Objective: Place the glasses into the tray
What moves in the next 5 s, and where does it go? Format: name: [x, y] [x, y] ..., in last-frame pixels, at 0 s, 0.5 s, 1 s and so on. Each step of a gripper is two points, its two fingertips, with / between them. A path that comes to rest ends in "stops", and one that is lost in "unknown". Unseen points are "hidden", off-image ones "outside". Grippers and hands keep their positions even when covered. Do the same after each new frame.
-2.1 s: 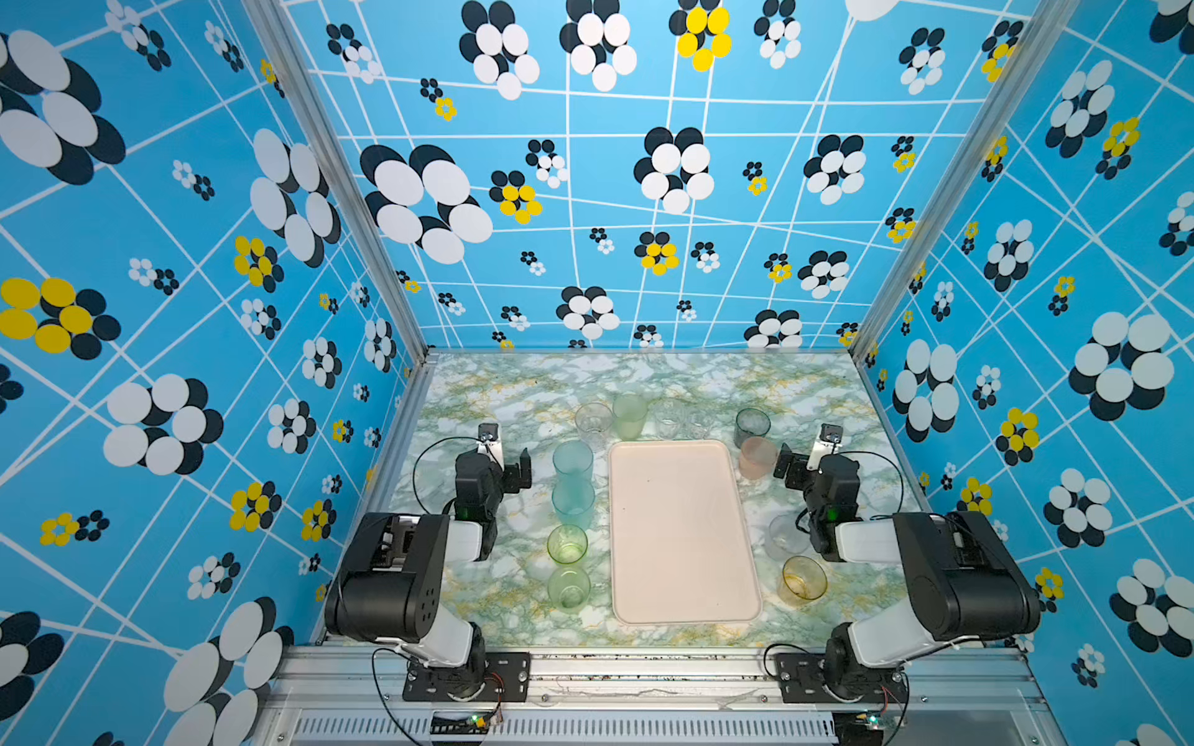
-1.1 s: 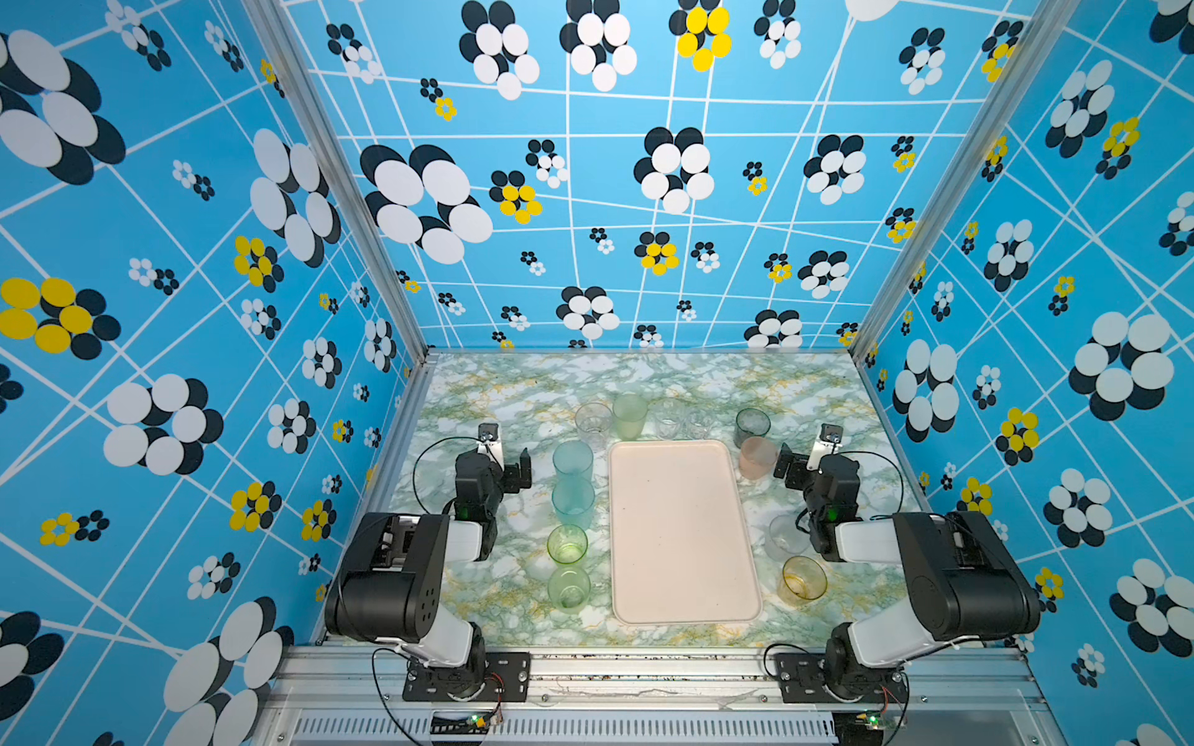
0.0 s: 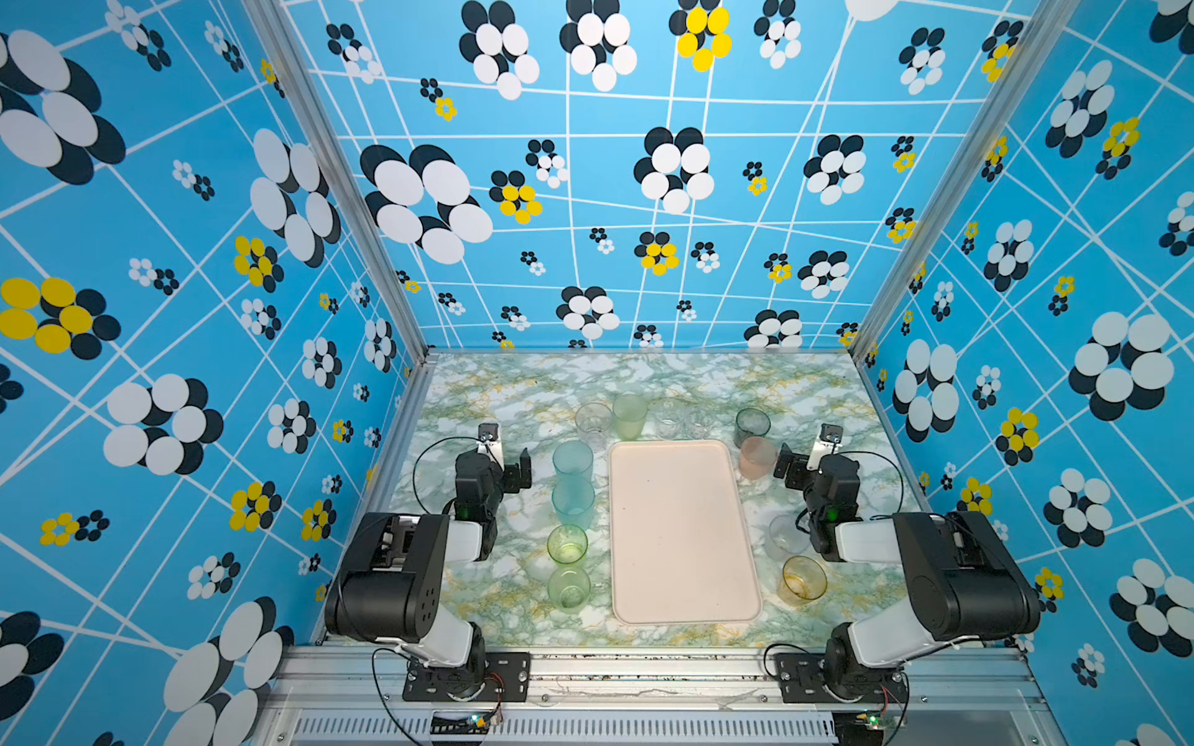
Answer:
robot's left gripper: [482, 450]/[526, 451] [482, 450]/[526, 451] [482, 450]/[526, 451] [482, 450]/[526, 451] [482, 450]/[526, 451] [482, 450]/[526, 451] [490, 449]/[517, 450] [485, 446]/[507, 445] [491, 414]/[514, 414] [503, 439]/[520, 438] [512, 442]/[525, 442]
robot's right gripper: [784, 445]/[830, 453] [784, 445]/[830, 453] [784, 445]/[830, 453] [784, 445]/[830, 453] [784, 445]/[830, 453] [785, 445]/[830, 453] [792, 446]/[825, 452] [820, 438]/[853, 448] [828, 427]/[855, 436] [815, 495]/[832, 500] [808, 514]/[821, 518]

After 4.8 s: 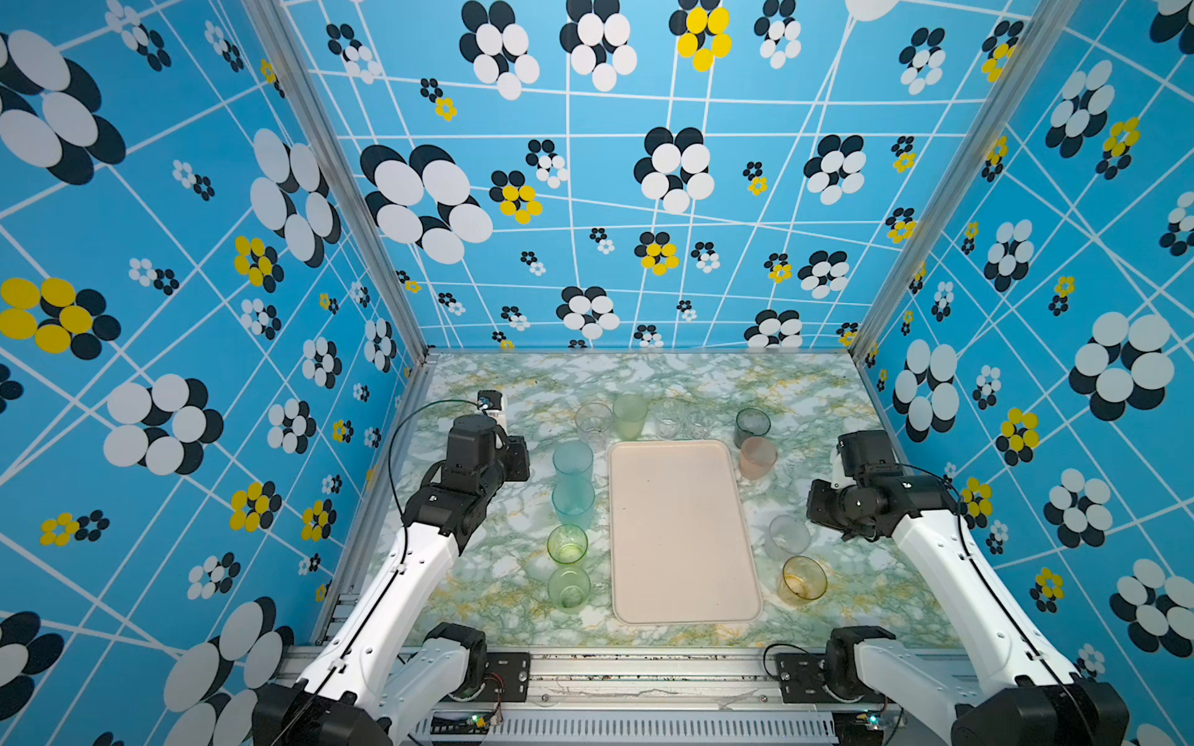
frosted white glass: [787, 537] [787, 537] [786, 536] [783, 531] [779, 516] [714, 482] [648, 449] [635, 449] [632, 456] stops
robot's right gripper: [810, 509]/[823, 514] [806, 519]/[818, 523] [802, 526]/[813, 529] [801, 530]/[808, 532] [803, 529]/[804, 529] [741, 468]/[742, 468] [663, 443]/[664, 443] [648, 442]/[648, 442] [645, 449]/[645, 449] [642, 451]/[647, 449] [666, 427]/[677, 425]

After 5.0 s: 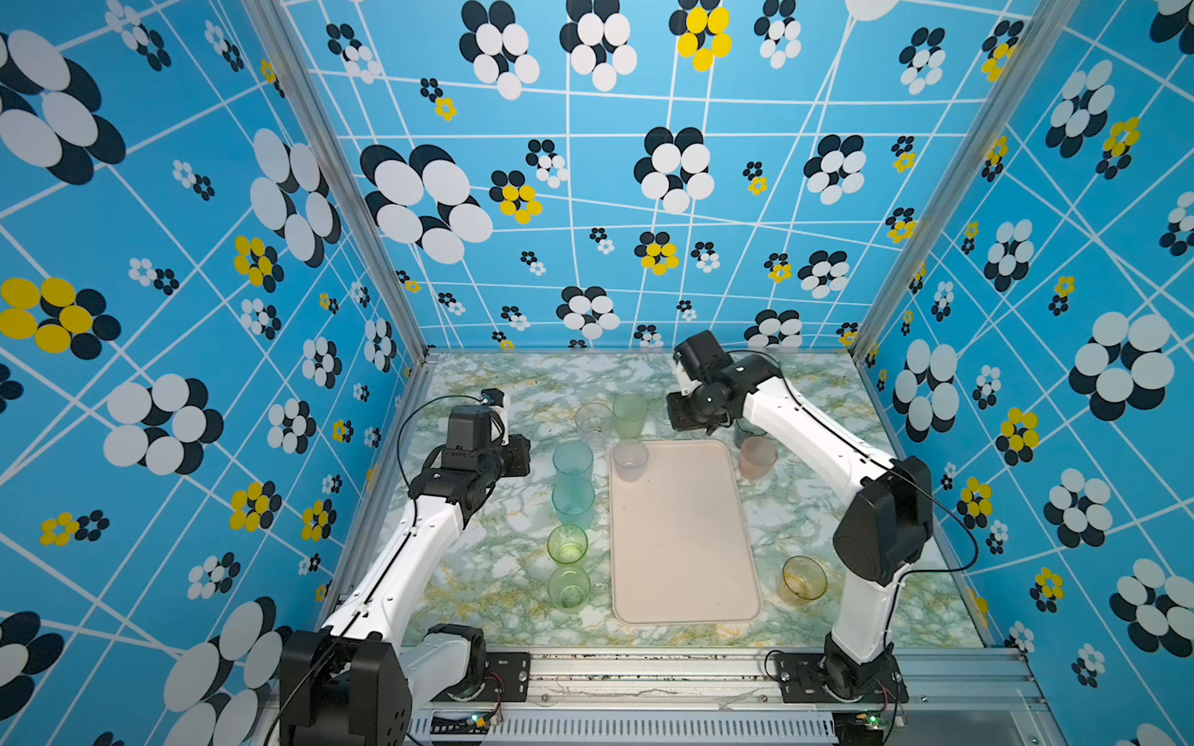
small clear glass: [701, 425] [701, 425] [701, 425] [701, 425] [703, 426] [712, 433] [686, 462] stops
robot's right gripper: [672, 421]/[683, 420] [707, 419]/[716, 419] [711, 414]/[719, 414] [712, 419]/[718, 420] [712, 417]/[713, 417] [732, 418]/[733, 418] [703, 450]/[703, 450] [697, 452]/[698, 452] [694, 445]/[695, 445] [687, 442]/[698, 441] [684, 402]/[696, 401]

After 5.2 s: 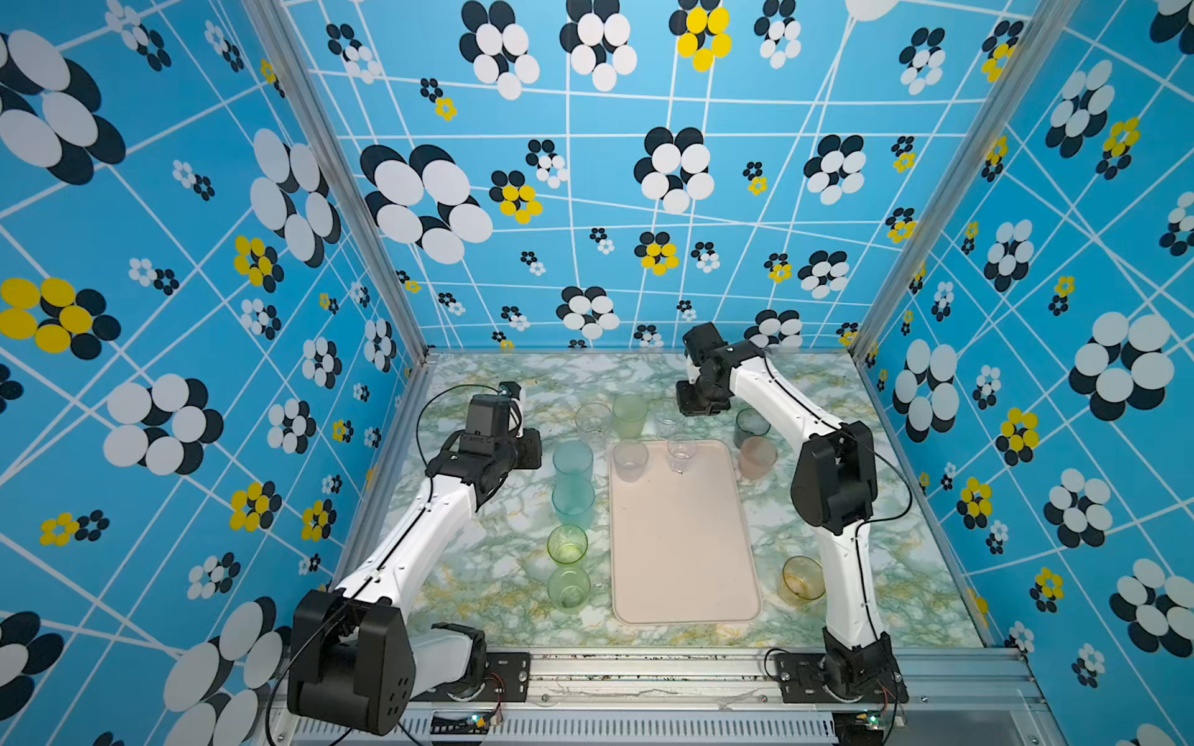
small clear glass: [670, 423] [670, 423] [670, 423] [682, 419] [713, 422] [718, 447] [715, 455] stops
robot's left gripper: [528, 441]/[540, 440] [528, 440]/[540, 440] [527, 440]/[539, 440] [526, 441]/[538, 441] [523, 437]/[535, 437] [522, 437]/[535, 437] [521, 437]/[535, 438] [521, 438]/[535, 438] [531, 435]/[544, 436] [546, 450]/[559, 452] [563, 404]/[577, 406]
robot's right gripper: [683, 411]/[694, 410] [682, 412]/[693, 412] [682, 413]/[688, 413] [689, 413]/[690, 413] [734, 410]/[734, 410] [737, 433]/[738, 433] [734, 444]/[735, 444] [728, 445]/[737, 444] [729, 428]/[744, 427] [723, 433]/[739, 433] [722, 434]/[738, 434]

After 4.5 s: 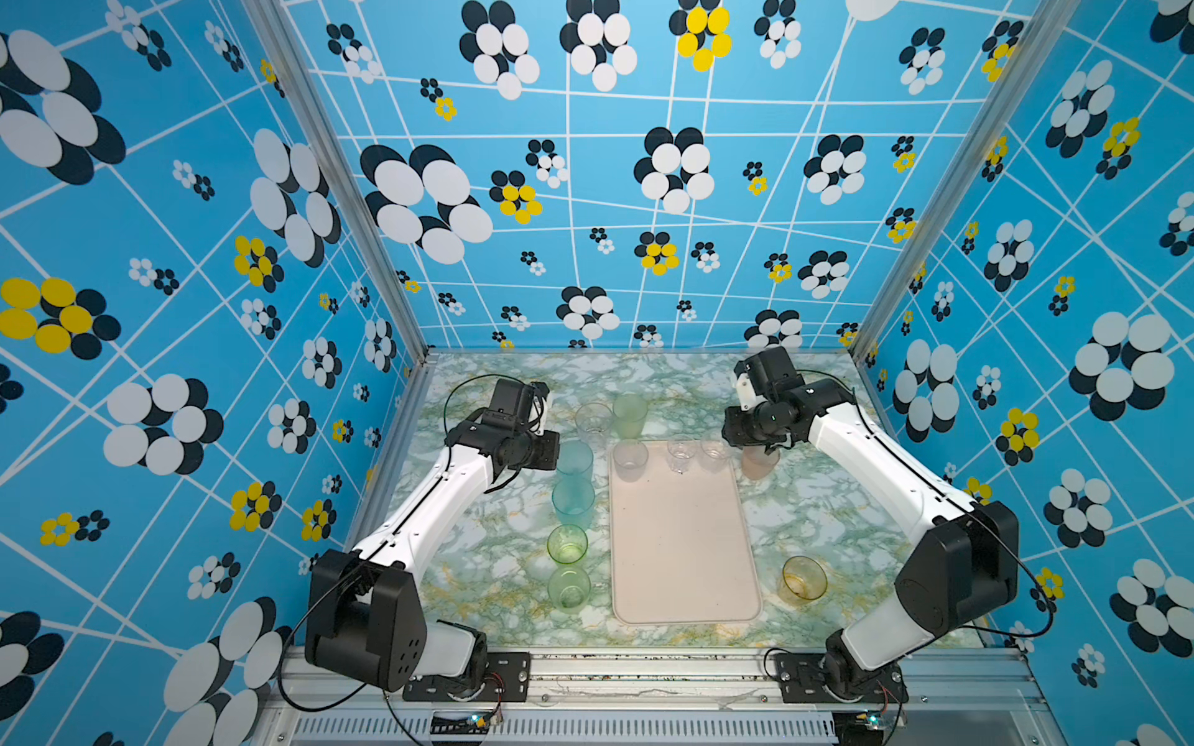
large clear glass: [595, 421] [595, 421] [595, 421] [595, 421] [595, 421] [595, 418] [601, 410] [633, 416] [642, 486] [639, 497] [636, 494]
robot's left gripper: [546, 450]/[559, 452] [563, 404]/[577, 406] [571, 411]/[583, 413] [573, 410]/[583, 412] [575, 412]/[583, 414] [579, 412]/[581, 412] [574, 392]/[576, 392] [617, 386]/[620, 387] [625, 475]/[627, 477] stops

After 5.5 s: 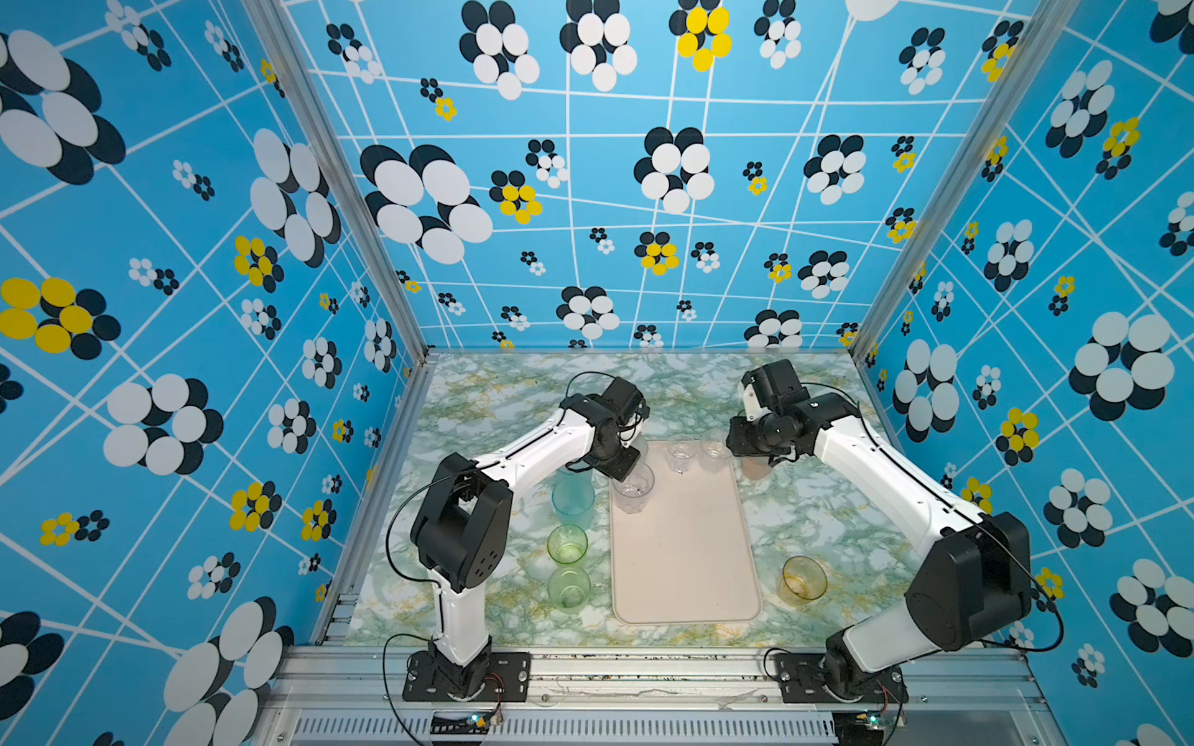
robot's left gripper: [618, 469]/[620, 470] [618, 467]/[620, 468] [611, 469]/[621, 475] [613, 448]/[623, 455] [610, 465]/[618, 471] [537, 505]/[550, 509] [525, 466]/[537, 467] [520, 464]/[532, 466] stops
robot's right gripper: [727, 443]/[744, 443] [727, 443]/[744, 444] [727, 444]/[744, 444] [756, 451]/[774, 453] [778, 460]/[798, 464] [688, 536]/[704, 527] [603, 580]/[618, 568] [580, 579]/[593, 570] stops

